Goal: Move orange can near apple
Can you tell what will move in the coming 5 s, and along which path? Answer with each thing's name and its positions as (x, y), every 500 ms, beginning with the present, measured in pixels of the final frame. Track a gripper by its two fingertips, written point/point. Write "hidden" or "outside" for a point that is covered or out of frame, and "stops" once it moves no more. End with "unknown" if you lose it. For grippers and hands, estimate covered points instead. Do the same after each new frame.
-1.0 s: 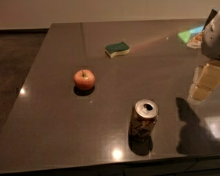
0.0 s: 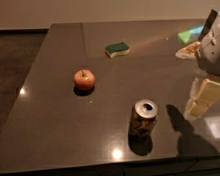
orange soda can: (143, 120) (143, 120) (143, 120) (143, 120) (143, 120) (138, 112) (129, 99) (114, 92) (103, 87) stops
robot gripper: (176, 55)/(187, 118) (160, 67)/(173, 135) (147, 77)/(160, 146) (140, 85)/(152, 145) (135, 99)/(140, 131) (131, 93)/(134, 121) (122, 80)/(123, 107) (109, 73)/(107, 98) (102, 69)/(97, 92) stops

